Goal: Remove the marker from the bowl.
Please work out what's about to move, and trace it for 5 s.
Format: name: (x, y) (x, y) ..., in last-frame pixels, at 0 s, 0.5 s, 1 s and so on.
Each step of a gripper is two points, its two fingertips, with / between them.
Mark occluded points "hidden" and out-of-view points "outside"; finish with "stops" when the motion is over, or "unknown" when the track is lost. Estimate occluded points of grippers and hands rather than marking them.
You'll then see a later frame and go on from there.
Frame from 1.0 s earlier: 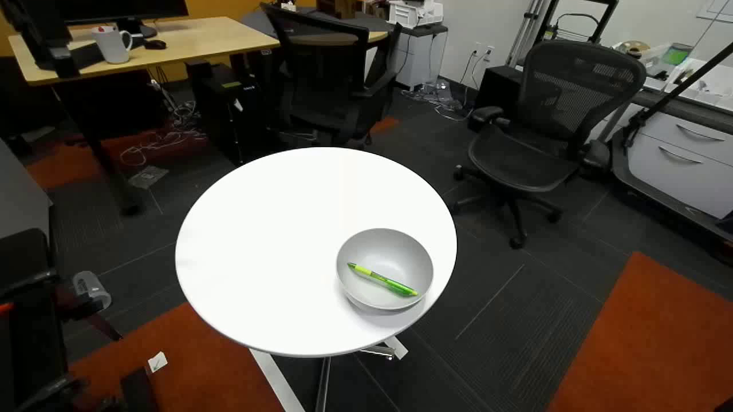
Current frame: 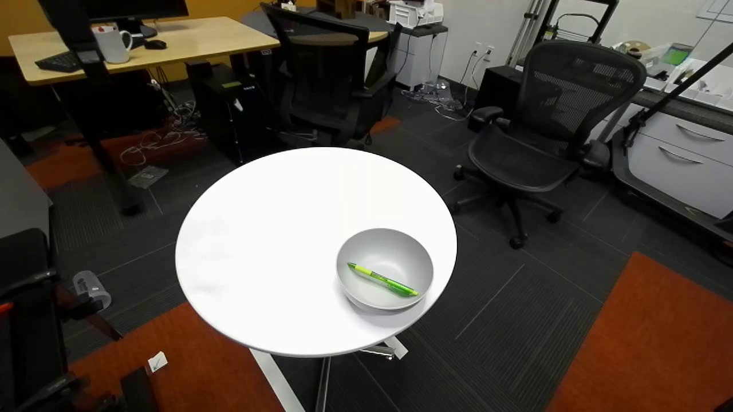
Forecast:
green marker pen: (383, 279) (383, 279) (383, 279) (383, 279) (383, 279) (383, 279) (383, 279) (383, 279) (383, 278) (388, 270) (393, 261)
gripper: (106, 79)/(95, 62) (202, 114)/(208, 82) (306, 149)/(320, 114) (339, 200)/(358, 166) (341, 235)/(362, 200) (341, 236)/(362, 202) (352, 256)/(372, 222) (372, 275)/(391, 242) (380, 294)/(397, 261) (387, 301)/(397, 281) (396, 290)/(398, 286)

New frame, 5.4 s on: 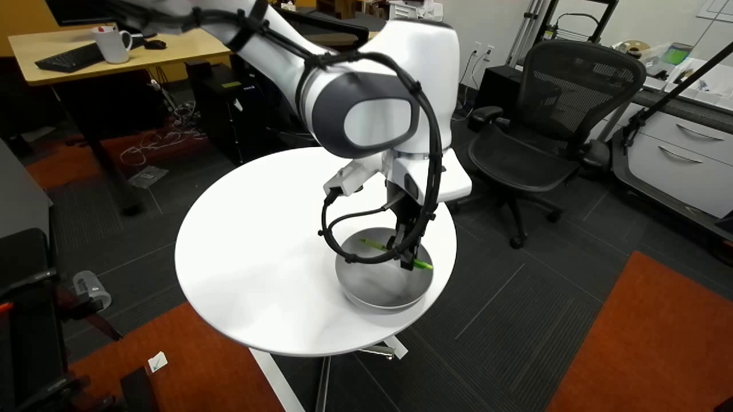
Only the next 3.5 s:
green marker pen: (397, 254) (343, 223) (289, 191) (257, 231) (262, 257) (273, 267) (282, 270) (282, 270)
gripper: (408, 267)/(411, 262) (383, 221)/(385, 217) (304, 205)/(308, 201) (268, 242)/(273, 238) (275, 271)/(279, 266) (281, 282)/(288, 274) (287, 283)/(312, 255) (293, 260)/(323, 223)

